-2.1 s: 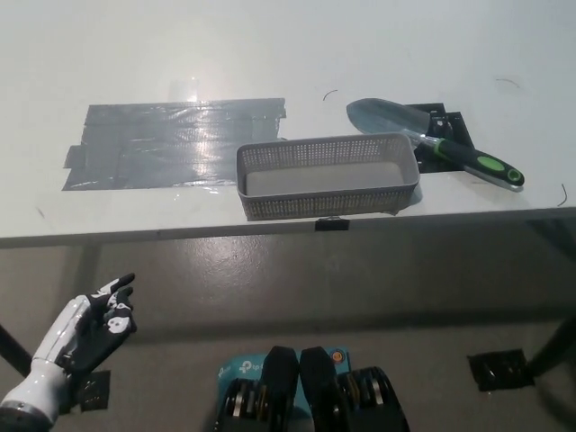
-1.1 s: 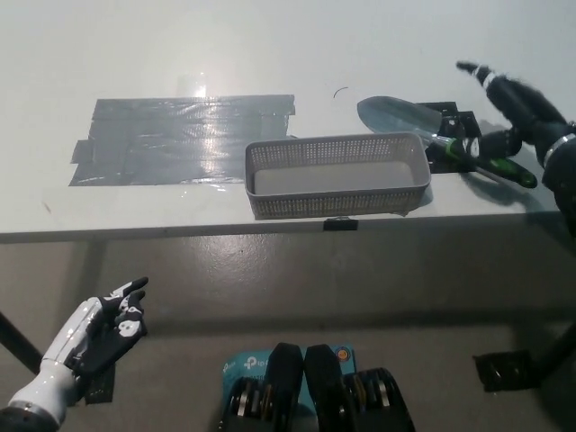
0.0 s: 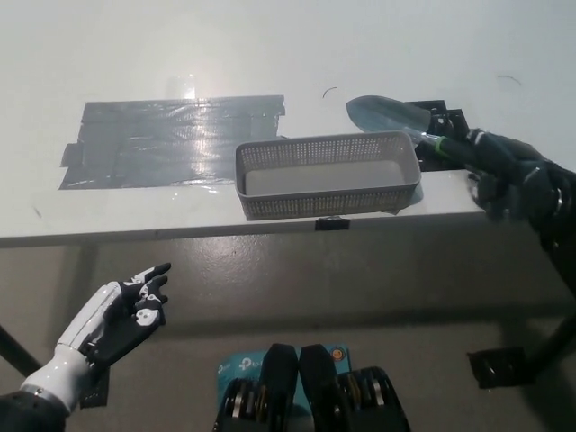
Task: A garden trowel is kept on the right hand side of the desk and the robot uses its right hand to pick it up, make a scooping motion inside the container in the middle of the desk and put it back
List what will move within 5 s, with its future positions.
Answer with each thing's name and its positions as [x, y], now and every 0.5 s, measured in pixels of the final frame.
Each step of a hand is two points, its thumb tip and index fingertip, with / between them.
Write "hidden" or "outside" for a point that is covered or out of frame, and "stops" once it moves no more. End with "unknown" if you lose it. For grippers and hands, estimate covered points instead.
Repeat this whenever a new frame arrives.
garden trowel with black and green handle: [438, 140] [438, 140] [443, 141] [440, 139] [446, 140] [469, 120] [517, 66] [508, 28] [528, 98] [491, 118] [480, 133]
left robot hand: [166, 279]/[170, 266] [168, 277]/[172, 264] [179, 274]/[183, 261] [187, 275]/[193, 261] [190, 284]/[196, 271] [189, 292]/[196, 278] [188, 296]/[197, 283] [188, 294]/[196, 281] [187, 294]/[195, 280] [188, 291]/[196, 276] [190, 284]/[199, 271]
right robot hand: [471, 176]/[468, 135] [464, 174]/[470, 137] [470, 172]/[473, 138] [476, 169]/[470, 136] [478, 173]/[471, 139] [498, 153]/[492, 123] [544, 97]/[534, 72] [554, 58]/[536, 33] [572, 126]/[560, 99] [549, 136]/[523, 115] [540, 148]/[510, 130]

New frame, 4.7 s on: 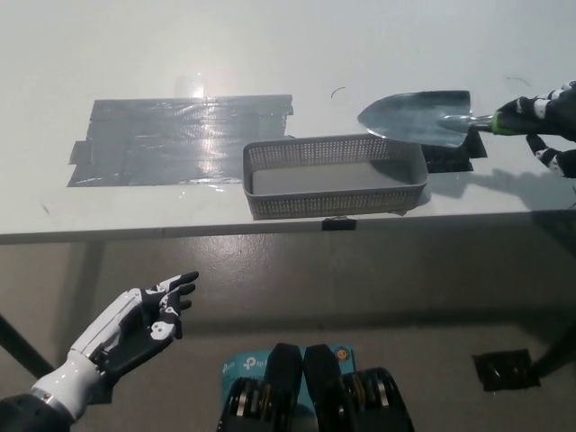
garden trowel with black and green handle: [469, 122] [487, 140] [446, 152] [416, 161] [363, 166] [338, 167] [355, 89] hidden [475, 121] [457, 138] [450, 151]
left robot hand: [189, 288]/[198, 274] [191, 282]/[200, 268] [192, 275]/[203, 261] [194, 269]/[207, 256] [203, 275]/[217, 261] [207, 276]/[222, 261] [209, 278]/[224, 263] [210, 278]/[225, 264] [205, 281]/[220, 268] [202, 284]/[217, 270] [201, 288]/[215, 274]
right robot hand: [531, 137]/[500, 118] [546, 155]/[517, 138] [507, 160]/[476, 144] [478, 164]/[445, 149] [413, 171]/[385, 157] [387, 174]/[359, 160] [408, 109]/[381, 90] [452, 4]/[432, 0] [496, 105]/[474, 90] [492, 163]/[469, 132] [493, 191]/[471, 128]

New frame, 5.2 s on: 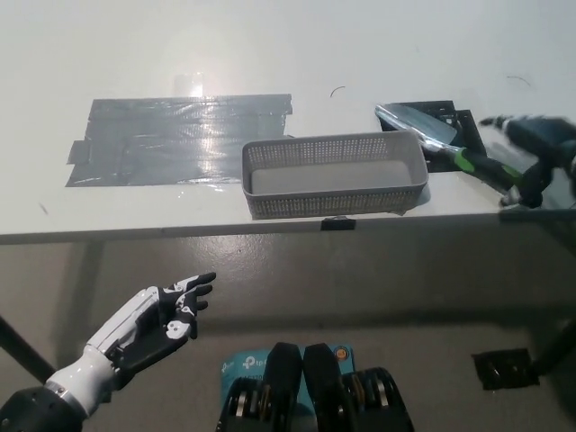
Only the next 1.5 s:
right robot hand: [503, 203]/[481, 122] [570, 48]/[574, 27] [526, 360]/[524, 300] [538, 339]/[539, 286]

